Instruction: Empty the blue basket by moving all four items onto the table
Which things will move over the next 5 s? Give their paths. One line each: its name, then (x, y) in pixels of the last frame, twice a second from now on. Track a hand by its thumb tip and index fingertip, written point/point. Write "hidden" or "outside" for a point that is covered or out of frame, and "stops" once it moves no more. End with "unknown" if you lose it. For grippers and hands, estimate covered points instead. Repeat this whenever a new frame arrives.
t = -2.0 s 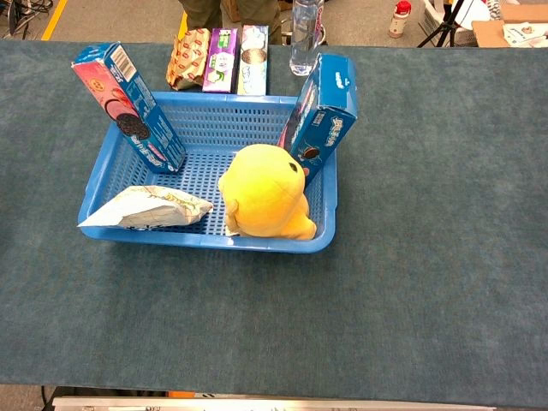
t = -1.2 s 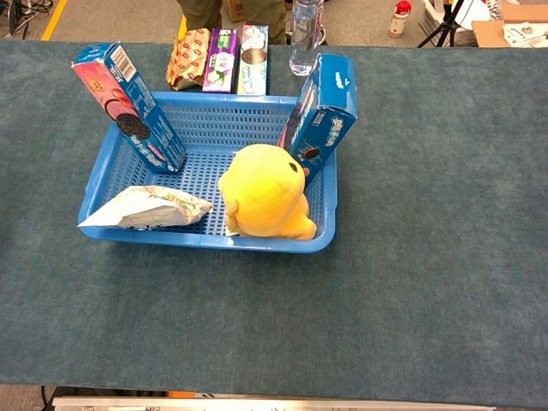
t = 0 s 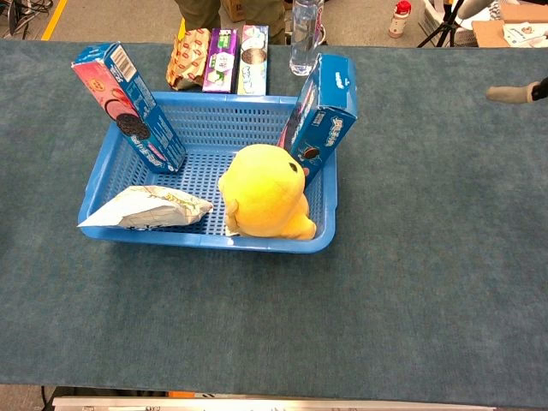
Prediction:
blue and pink Oreo box: (316, 120) (316, 120) (316, 120) (316, 120) (316, 120) (315, 113) (308, 76) (350, 41) (445, 52) (514, 131) (531, 198)
blue and pink Oreo box: (131, 108) (131, 108) (131, 108) (131, 108) (132, 108) (136, 110) (145, 119) stops
right robot hand: (487, 93)/(459, 15) (430, 92)/(386, 9) (380, 102)/(323, 31) (347, 109)/(291, 47) (348, 114)/(306, 70) (355, 105)/(329, 69) (355, 67)/(326, 22) (396, 29)/(364, 0) outside outside outside

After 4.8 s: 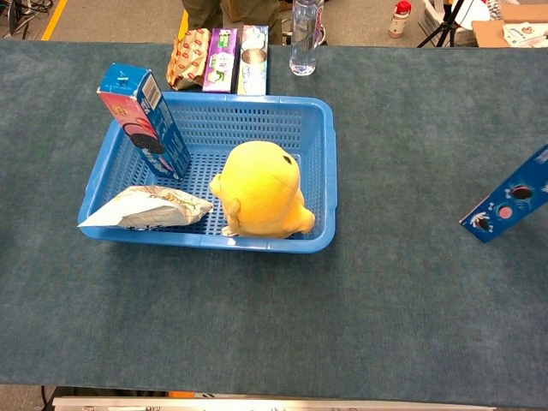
blue and pink Oreo box: (526, 184) (539, 218) (543, 256) stops
yellow plush duck: (261, 192) (261, 192) (261, 192) (261, 192) (261, 192) (260, 191) (255, 187) (270, 162) (298, 85) (415, 69) (440, 117)
right robot hand: outside (509, 103)/(479, 0) (379, 145)/(307, 51) (334, 166)/(260, 74) (311, 191)/(232, 106) (287, 202)/(207, 123) (276, 197)/(217, 134) (284, 166)/(257, 112) (314, 95)/(303, 25) (424, 86)/(412, 17) (507, 109)/(496, 10)

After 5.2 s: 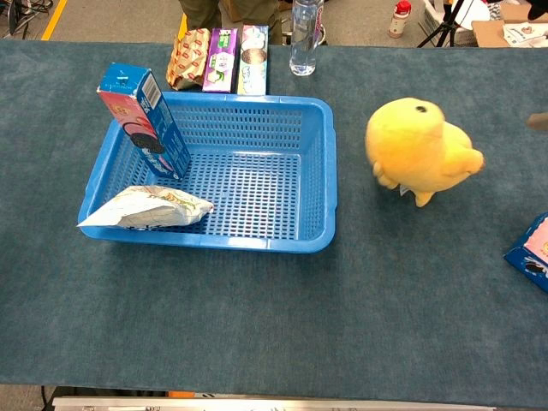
yellow plush duck: (420, 149) (393, 172) stops
white snack bag: (148, 209) (148, 209) (148, 209) (148, 209) (148, 209) (150, 208) (153, 205) (157, 200) (152, 190) (131, 187) (79, 144)
left robot hand: outside (1, 180)/(8, 90) (58, 222)/(82, 131) (101, 236)/(130, 146) (122, 233)/(152, 153) (124, 227)/(152, 164) (125, 220)/(142, 180) (126, 209)/(125, 189) (122, 191)/(117, 174) (110, 187)/(106, 170) outside

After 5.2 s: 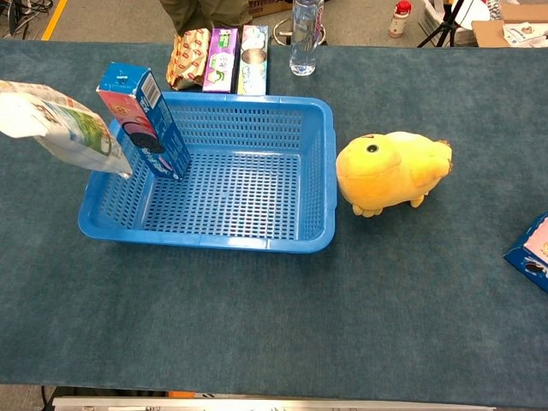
white snack bag: (58, 127) (17, 121) (14, 154) (47, 148) (56, 142) stops
left robot hand: outside outside outside outside (52, 116)/(65, 24) (93, 121)/(117, 34) (128, 111)/(158, 44) (133, 104)/(163, 47) (134, 93)/(164, 32) (126, 94)/(156, 35) (118, 100)/(146, 48)

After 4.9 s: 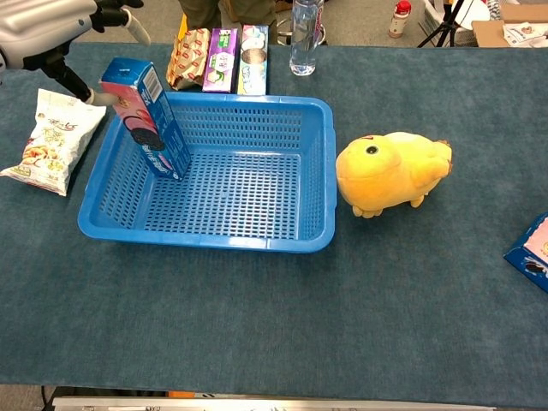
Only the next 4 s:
blue and pink Oreo box: (146, 118) (145, 119) (143, 116) (136, 110) (84, 62) (19, 41) (12, 109) (10, 135) (15, 182)
left robot hand: (118, 99)/(148, 44) (118, 104)/(135, 63) (115, 104)/(128, 64) (104, 102)/(121, 56) (43, 59)/(56, 0) outside outside outside outside

